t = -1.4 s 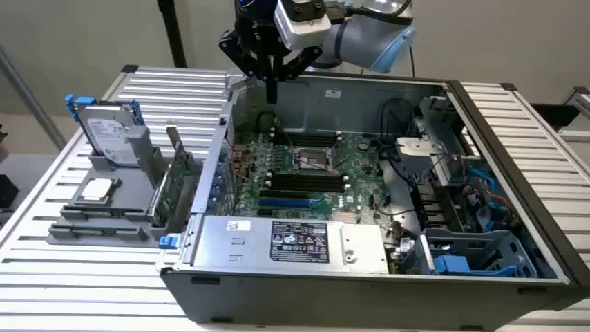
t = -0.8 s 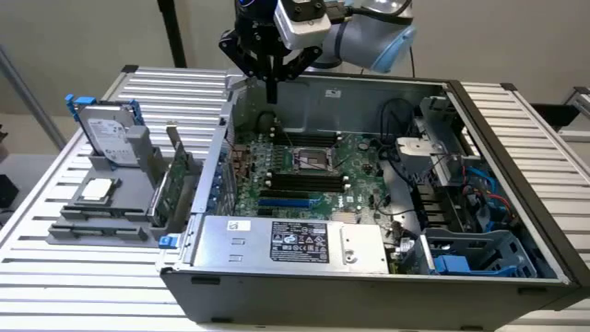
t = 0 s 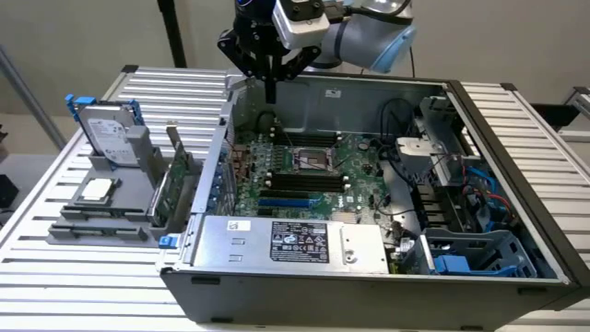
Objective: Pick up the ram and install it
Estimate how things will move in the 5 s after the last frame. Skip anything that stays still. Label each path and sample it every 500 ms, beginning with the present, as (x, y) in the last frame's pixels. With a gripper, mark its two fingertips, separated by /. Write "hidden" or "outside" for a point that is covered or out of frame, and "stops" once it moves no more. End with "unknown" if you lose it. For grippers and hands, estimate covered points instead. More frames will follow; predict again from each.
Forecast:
gripper: (272, 98)/(272, 98) (261, 101)/(261, 101) (245, 105)/(245, 105) (228, 109)/(228, 109) (210, 112)/(210, 112) (192, 116)/(192, 116) (173, 120)/(173, 120) (154, 124)/(154, 124) (136, 127)/(136, 127) (119, 130)/(119, 130) (102, 133)/(102, 133)

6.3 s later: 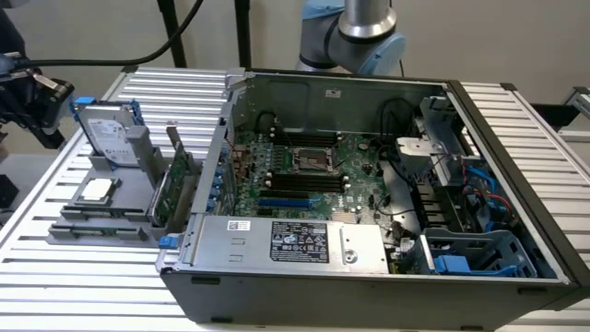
gripper: (58, 142)/(58, 142) (54, 143)/(54, 143) (54, 143)/(54, 143) (54, 143)/(54, 143) (54, 143)/(54, 143) (53, 144)/(53, 144) (51, 145)/(51, 145) (50, 147)/(50, 147) (50, 148)/(50, 148) stops

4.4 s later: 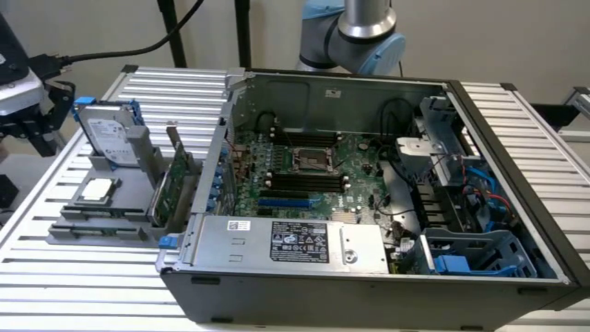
gripper: (50, 150)/(50, 150) (50, 152)/(50, 152) (51, 153)/(51, 153) (51, 155)/(51, 155) (52, 157)/(52, 157) (52, 159)/(52, 159) (53, 161)/(53, 161) (54, 163)/(54, 163) (55, 165)/(55, 165) (56, 167)/(56, 167) (57, 170)/(57, 170)

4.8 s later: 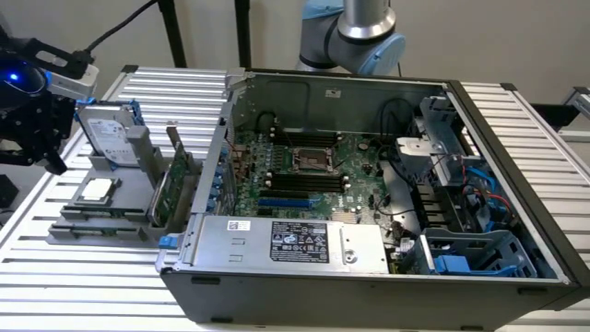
gripper: (57, 169)/(57, 169) (58, 171)/(58, 171) (60, 173)/(60, 173) (63, 177)/(63, 177) (66, 180)/(66, 180) (70, 184)/(70, 184) (74, 187)/(74, 187) (88, 166)/(58, 211) (91, 171)/(62, 217) (92, 177)/(64, 224) (94, 183)/(67, 230)

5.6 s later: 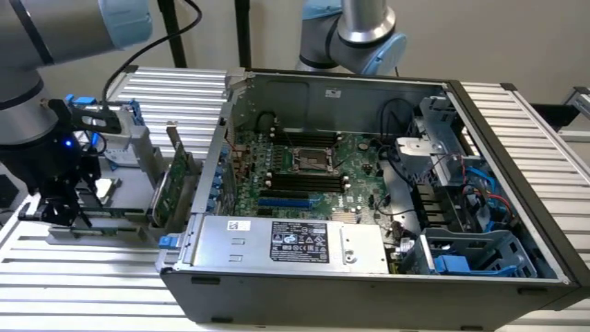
gripper: (97, 189)/(70, 236) (99, 193)/(74, 240) (101, 196)/(76, 243) (103, 198)/(80, 245) (105, 199)/(82, 246) (104, 200)/(82, 247) (104, 202)/(83, 249) stops

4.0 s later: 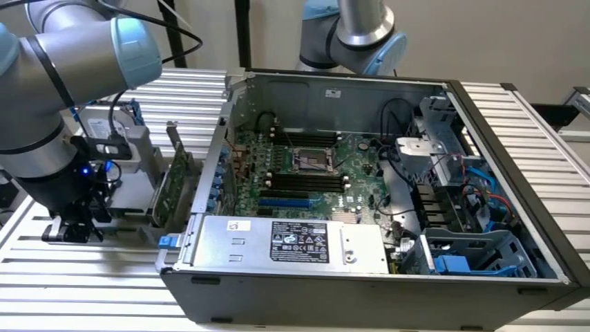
gripper: (105, 205)/(85, 251) (105, 205)/(85, 251) (106, 205)/(85, 251) (106, 205)/(85, 251) (99, 230)/(99, 230) stops

